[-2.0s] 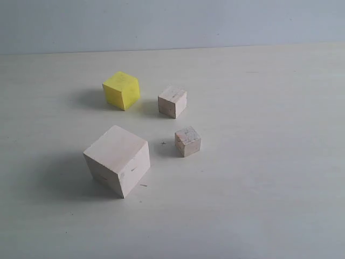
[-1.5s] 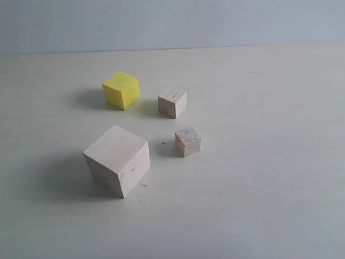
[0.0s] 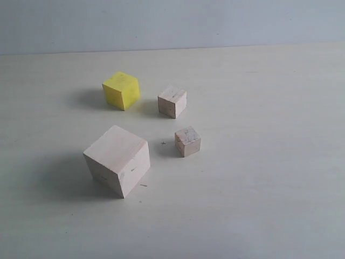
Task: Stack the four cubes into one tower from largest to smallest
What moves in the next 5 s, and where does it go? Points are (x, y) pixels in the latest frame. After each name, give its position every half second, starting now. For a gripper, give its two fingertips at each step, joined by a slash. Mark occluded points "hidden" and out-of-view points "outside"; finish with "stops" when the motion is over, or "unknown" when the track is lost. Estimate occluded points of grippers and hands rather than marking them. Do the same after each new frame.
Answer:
large wooden cube: (118, 160) (118, 160) (118, 160) (121, 157) (131, 148) (137, 143) (139, 141) (140, 140) stops
robot's left gripper: outside (5, 105)/(6, 105) (45, 186)/(45, 186) (69, 176)/(69, 176) (110, 184)/(111, 184) (141, 159)/(142, 159) (156, 155)/(157, 156) (156, 154)/(156, 154) (149, 167)/(149, 167) (145, 159)/(145, 159) (144, 159)/(145, 159)

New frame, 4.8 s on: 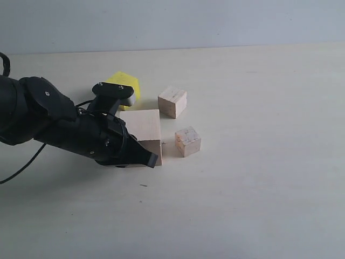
robot's left gripper: (144, 158)/(144, 158) (145, 150)/(145, 150) (97, 167)/(98, 167) (48, 176)/(49, 176) (49, 201)/(49, 201) (49, 202)/(49, 202) (49, 188)/(49, 188) (83, 135)/(83, 135) (93, 47)/(93, 47) (106, 49)/(106, 49) (92, 41)/(115, 60)

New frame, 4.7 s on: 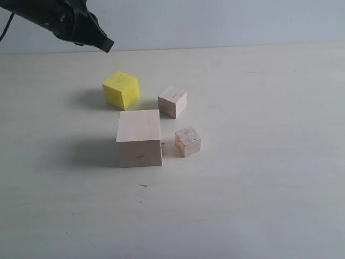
yellow cube: (121, 91) (121, 91) (121, 91) (121, 91) (121, 91) (105, 64) (90, 71) (102, 80) (122, 96) (134, 100) (136, 105)
robot's left gripper: (104, 40)/(105, 41) (91, 44)/(120, 67) (101, 48)/(131, 67) (108, 64)/(137, 77) (110, 78)/(138, 91) (107, 73)/(129, 83) (76, 50)/(102, 67) (101, 58)/(110, 91) (127, 77)/(128, 108) (139, 80)/(137, 110) (141, 87)/(140, 114)

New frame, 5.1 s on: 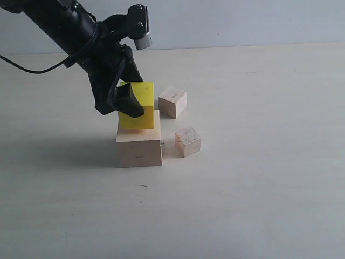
yellow cube: (136, 106) (139, 107) (136, 107) (137, 115) (138, 113) stops
robot's left gripper: (141, 88)/(141, 115) (143, 90)/(144, 116) (140, 89)/(141, 115) (141, 98)/(142, 123) (142, 94)/(143, 121) (142, 95)/(143, 121) (142, 92)/(143, 121) (143, 91)/(145, 122) (142, 81)/(145, 113) (131, 50)/(132, 57) outside

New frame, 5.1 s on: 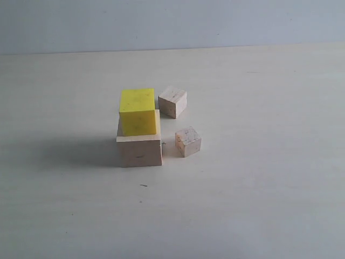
robot's right gripper: outside outside outside outside outside outside (294, 17)/(295, 17) (254, 36)/(255, 36) (240, 41)/(240, 41) (202, 75)/(208, 69) (181, 97)/(199, 80)

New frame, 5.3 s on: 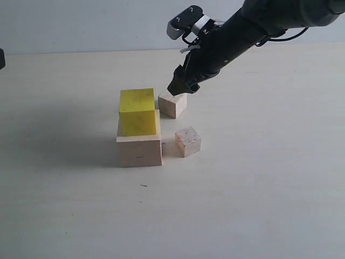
medium wooden cube: (172, 102) (172, 102) (172, 102) (173, 102) (174, 99) (187, 56) (151, 58) (139, 58) (138, 65) (133, 76) (131, 81)
robot's right gripper: (170, 92)/(187, 75) (158, 99)/(174, 80) (161, 98)/(177, 79) (166, 106)/(181, 87) (170, 106)/(182, 92) (186, 61)/(201, 43) (146, 53)/(162, 33) (147, 71)/(151, 42) (142, 75)/(144, 47) (136, 84)/(137, 57) (136, 90)/(137, 64)

